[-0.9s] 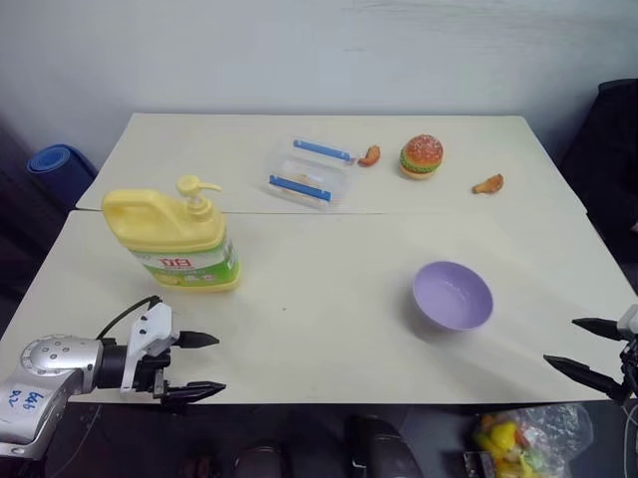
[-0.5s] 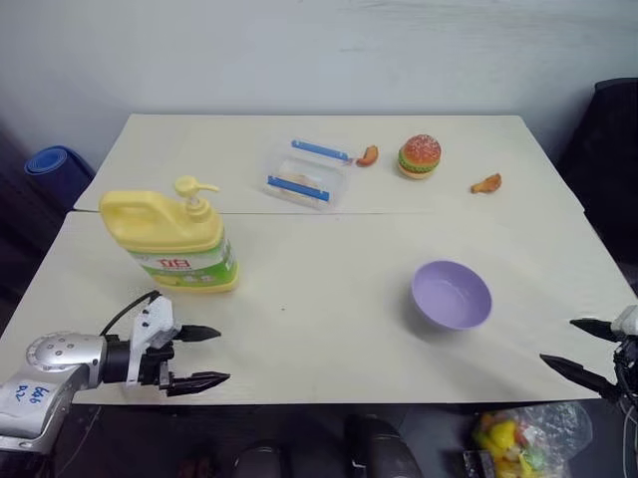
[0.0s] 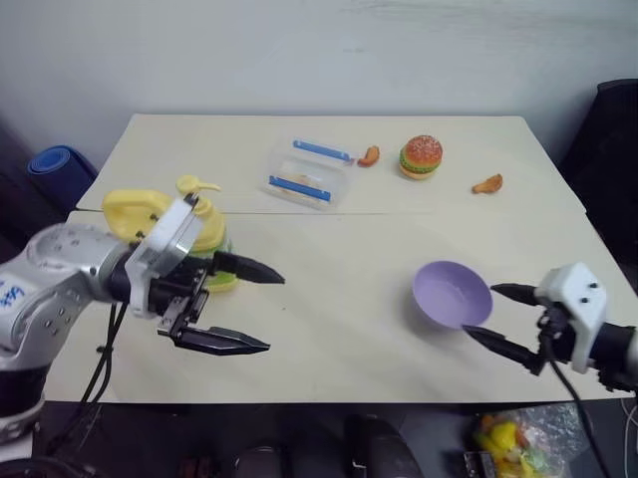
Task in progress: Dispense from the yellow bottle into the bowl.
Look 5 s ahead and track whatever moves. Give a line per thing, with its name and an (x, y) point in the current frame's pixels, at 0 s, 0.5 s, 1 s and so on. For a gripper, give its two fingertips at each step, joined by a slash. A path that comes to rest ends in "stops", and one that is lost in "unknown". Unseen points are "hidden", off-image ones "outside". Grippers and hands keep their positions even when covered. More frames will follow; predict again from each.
purple bowl: (452, 296) (449, 295) (453, 292) (462, 291) (366, 254) (271, 217) (227, 204) (219, 198) (211, 199) (201, 202) (202, 208)
yellow pump bottle: (175, 240) (175, 240) (175, 240) (175, 240) (166, 240) (157, 241) (143, 246) (133, 250) stops
left gripper: (285, 281)/(270, 347) (310, 276)/(282, 339) (310, 275)/(282, 337) (310, 275)/(284, 337) (226, 197)/(221, 252) (142, 118)/(158, 168) (141, 144)/(154, 179) (136, 169)/(140, 179) (138, 184)/(140, 188) (138, 189)/(140, 193) (144, 196)/(146, 199)
right gripper: (489, 288)/(462, 327) (445, 297)/(418, 330) (432, 304)/(420, 317) (440, 304)/(427, 312) (359, 272)/(349, 285) (277, 240)/(272, 257) (240, 231)/(238, 248) (233, 225)/(232, 242) (226, 226)/(226, 244) (218, 229)/(220, 248) (218, 234)/(221, 253)

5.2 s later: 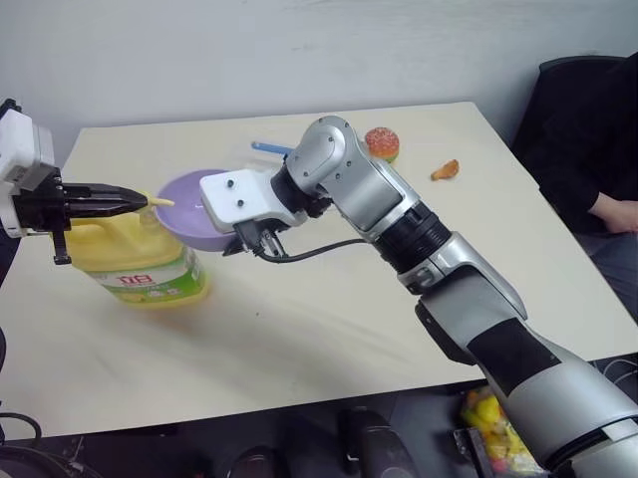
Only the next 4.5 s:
purple bowl: (203, 210) (198, 210) (202, 210) (202, 210) (202, 210) (203, 210) (209, 209) (214, 207) (325, 246) (386, 274)
yellow pump bottle: (136, 255) (138, 253) (129, 251) (124, 252) (119, 254) (120, 252) (124, 250) (128, 249) (147, 242) (162, 235)
left gripper: (147, 198)/(149, 202) (166, 244)/(168, 247) (99, 166)/(101, 171) (126, 174)/(127, 177) (146, 174)/(148, 177) (137, 152)/(138, 156) (142, 151)/(143, 155) (147, 150)/(148, 154) (210, 175)/(200, 216) (247, 214)/(233, 279)
right gripper: (219, 236)/(222, 255) (217, 237)/(220, 257) (221, 238)/(224, 257) (220, 238)/(223, 257) (220, 238)/(223, 256) (221, 238)/(224, 256) (227, 236)/(229, 254) (232, 234)/(233, 252) (331, 269)/(324, 284) (379, 286)/(370, 313)

